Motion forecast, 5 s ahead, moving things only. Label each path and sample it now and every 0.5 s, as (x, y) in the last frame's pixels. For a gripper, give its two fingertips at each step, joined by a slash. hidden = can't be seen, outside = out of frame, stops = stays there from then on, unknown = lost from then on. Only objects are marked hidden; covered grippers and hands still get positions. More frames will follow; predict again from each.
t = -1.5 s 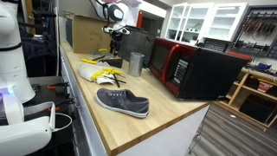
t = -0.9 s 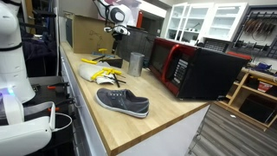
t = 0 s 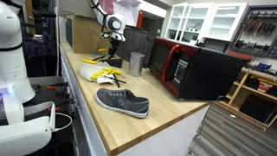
gripper: (110, 59)/(112, 58) (111, 59)/(111, 59) (112, 58)/(113, 58) (118, 55)/(118, 55) (121, 53)/(121, 52) (118, 51)/(118, 51) (116, 55)/(116, 55) (111, 63)/(112, 63) (110, 68)/(111, 67) (112, 65)/(114, 62) (114, 58)/(112, 56)

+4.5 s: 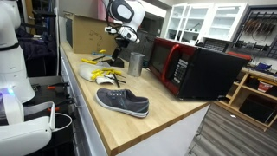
gripper: (112, 64)/(114, 61) (114, 58)/(112, 56) (120, 56)/(115, 54) (119, 64)/(117, 62) (119, 65)/(119, 65) (120, 64)/(120, 64) (118, 64)/(117, 64) (120, 56)/(119, 55) (116, 49)/(113, 46) (114, 45)/(108, 43) (110, 41)/(103, 39)

